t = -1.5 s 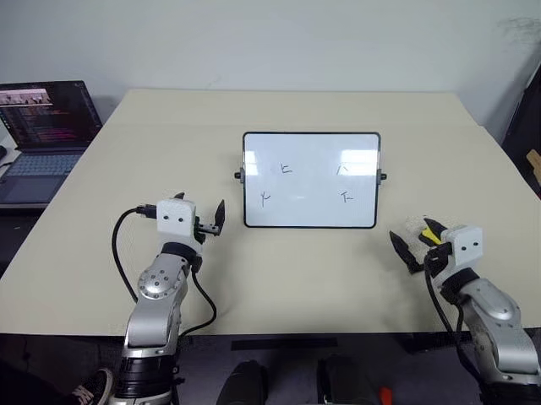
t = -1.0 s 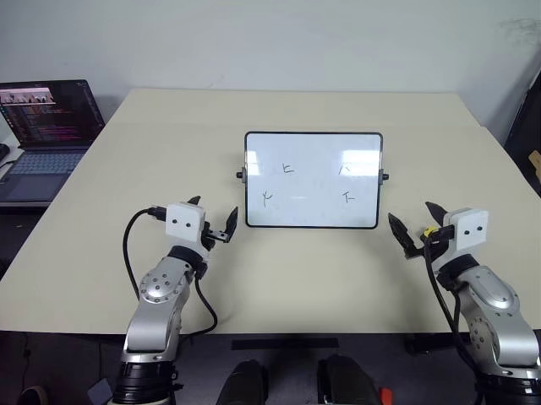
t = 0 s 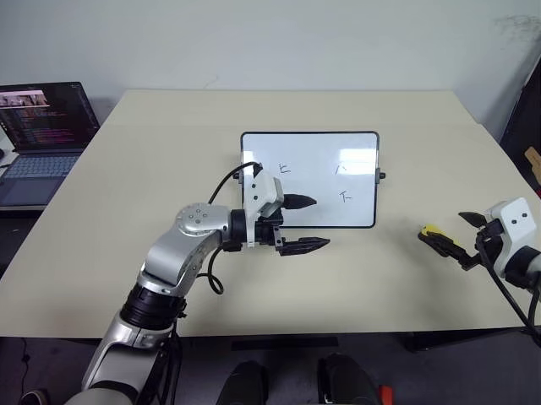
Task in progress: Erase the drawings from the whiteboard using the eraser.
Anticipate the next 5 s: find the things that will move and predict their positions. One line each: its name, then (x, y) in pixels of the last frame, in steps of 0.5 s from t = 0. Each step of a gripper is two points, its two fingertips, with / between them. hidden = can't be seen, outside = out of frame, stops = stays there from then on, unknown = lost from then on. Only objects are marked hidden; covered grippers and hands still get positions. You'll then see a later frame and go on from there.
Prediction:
yellow and black eraser: (437, 240) (437, 240) (437, 240) (440, 239) (424, 239) (350, 242) (274, 194) (270, 196) (273, 197) (274, 196) (308, 205)
left gripper: (317, 202)/(330, 240) (322, 205)/(335, 244) (328, 208)/(339, 248) (328, 207)/(340, 247) (307, 192)/(326, 225) (241, 187)/(268, 211) (209, 197)/(235, 219) (215, 202)/(240, 224) (224, 204)/(248, 226) (227, 206)/(250, 228) (236, 196)/(259, 218)
right gripper: (427, 232)/(458, 213) (425, 235)/(451, 217) (423, 237)/(445, 221) (434, 237)/(443, 227) (418, 236)/(427, 227) (341, 241)/(349, 228) (269, 201)/(273, 184) (265, 202)/(270, 186) (268, 204)/(272, 188) (269, 202)/(273, 186) (298, 208)/(307, 193)

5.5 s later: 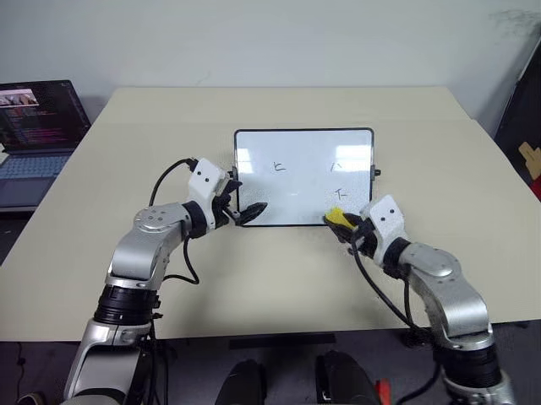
yellow and black eraser: (341, 224) (324, 203) (303, 177) (290, 165) (292, 167) (286, 167) (278, 163) (281, 164) (297, 164) (347, 209) (361, 209)
left gripper: (243, 183)/(268, 203) (243, 178)/(269, 197) (241, 173)/(269, 191) (241, 173)/(269, 190) (242, 176)/(270, 193) (245, 178)/(272, 195) (248, 180)/(274, 197) (248, 180)/(274, 197) (252, 180)/(278, 199) (269, 183)/(291, 207) (275, 175)/(298, 200)
right gripper: (333, 224)/(343, 213) (316, 205)/(327, 193) (296, 180)/(306, 166) (285, 169)/(293, 154) (286, 172)/(294, 157) (280, 172)/(288, 157) (273, 169)/(279, 154) (276, 169)/(282, 154) (291, 167)/(300, 153) (340, 211)/(351, 199) (353, 211)/(366, 198)

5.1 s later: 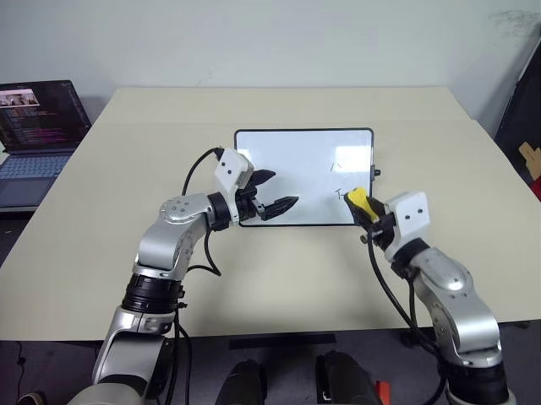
yellow and black eraser: (362, 207) (351, 173) (335, 177) (344, 175) (348, 185) (345, 198) (347, 202) (358, 191) (356, 213) (399, 222) (432, 230)
left gripper: (276, 173)/(299, 197) (289, 176)/(310, 203) (290, 181)/(310, 208) (290, 181)/(310, 209) (290, 189)/(309, 218) (291, 201)/(307, 232) (292, 208)/(306, 240) (292, 208)/(306, 240) (299, 207)/(313, 239) (332, 203)/(343, 239) (361, 202)/(369, 242)
right gripper: (354, 208)/(367, 196) (344, 177)/(355, 163) (328, 181)/(339, 168) (338, 179)/(349, 165) (341, 190)/(352, 176) (339, 203)/(349, 188) (340, 207)/(351, 193) (351, 196)/(362, 182) (350, 217)/(360, 203) (391, 224)/(404, 210) (421, 230)/(436, 216)

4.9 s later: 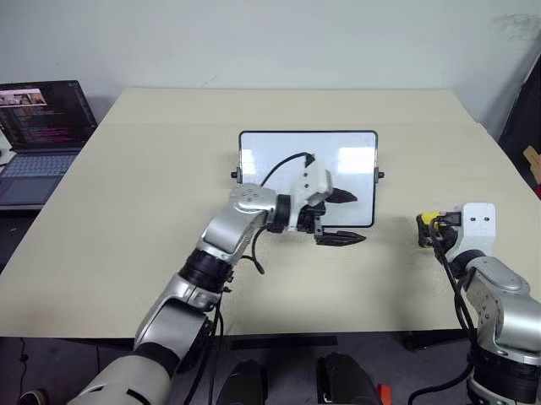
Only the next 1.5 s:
left gripper: (358, 199)/(367, 238) (372, 211)/(376, 253) (353, 202)/(361, 240) (274, 175)/(301, 199)
right gripper: (423, 229)/(439, 216) (413, 230)/(431, 213) (396, 213)/(431, 202) (361, 197)/(399, 189)

